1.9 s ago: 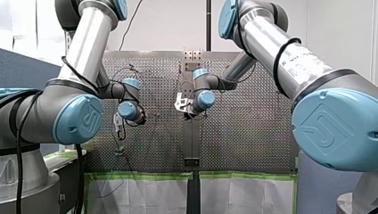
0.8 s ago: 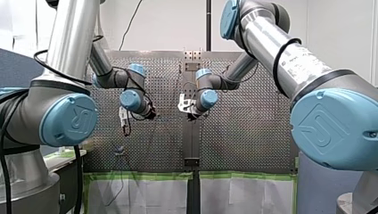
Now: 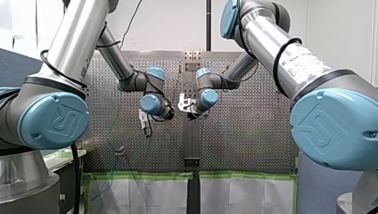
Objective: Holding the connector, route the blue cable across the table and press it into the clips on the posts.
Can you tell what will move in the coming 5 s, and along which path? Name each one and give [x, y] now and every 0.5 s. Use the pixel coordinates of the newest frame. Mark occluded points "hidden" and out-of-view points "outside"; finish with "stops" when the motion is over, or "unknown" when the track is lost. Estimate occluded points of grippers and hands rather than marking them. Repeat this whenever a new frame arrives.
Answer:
blue cable: [135, 119] [135, 119] [135, 119] [135, 119] [135, 118] [136, 116] [137, 114] [138, 112] [139, 110] stops
robot's left gripper: [172, 112] [172, 116] [174, 117] [172, 121] [173, 113] [170, 104] [168, 89] [168, 69] [167, 65] [170, 67] [168, 69]
robot's right gripper: [189, 116] [189, 116] [189, 116] [189, 115] [189, 109] [192, 98] [193, 81] [194, 61] [195, 63] [195, 66] [198, 69]

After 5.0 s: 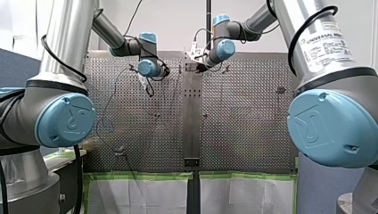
robot's left gripper: [168, 69] [169, 72] [167, 72] [164, 71] [167, 69] [175, 64] [187, 55] [191, 58] [196, 59] [197, 66] [196, 69]
robot's right gripper: [198, 69] [202, 66] [205, 67] [207, 67] [208, 67] [210, 67] stops

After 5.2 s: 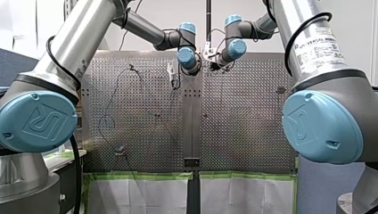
blue cable: [143, 109] [143, 109] [144, 108] [146, 107] [148, 106] [150, 106] [152, 106] [155, 107] stops
robot's left gripper: [195, 69] [194, 69] [193, 77] [193, 86] [192, 96] [191, 105] [195, 110] [197, 115] [201, 114] [199, 115] [198, 117]
robot's right gripper: [212, 67] [211, 66] [209, 71] [212, 85] [215, 94] [215, 94] [222, 106] [226, 120] [226, 116] stops

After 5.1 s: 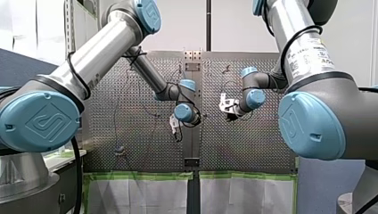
robot's left gripper: [198, 118] [199, 114] [199, 115] [205, 108] [222, 106] [221, 112] [225, 111] [224, 112] [225, 118] [226, 115] [226, 101]
robot's right gripper: [228, 117] [233, 115] [236, 114] [242, 115] [241, 113] [241, 111] [241, 111] [241, 111] [241, 111] [241, 104] [240, 89]

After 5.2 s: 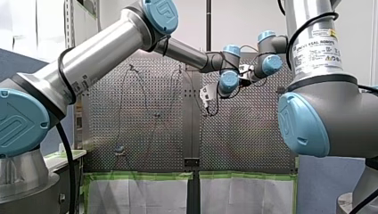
robot's left gripper: [224, 93] [223, 82] [222, 80] [220, 77] [221, 76] [219, 73] [219, 74] [222, 77] [223, 80] [224, 68] [215, 58]
robot's right gripper: [240, 83] [240, 74] [240, 71] [239, 66] [237, 64] [237, 65] [238, 68] stops

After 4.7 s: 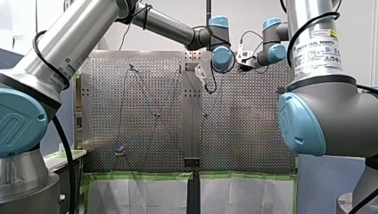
robot's left gripper: [221, 64] [212, 54] [209, 41] [210, 26] [219, 31] [217, 62] [208, 81] [198, 88] [185, 100] [168, 109] [151, 120]

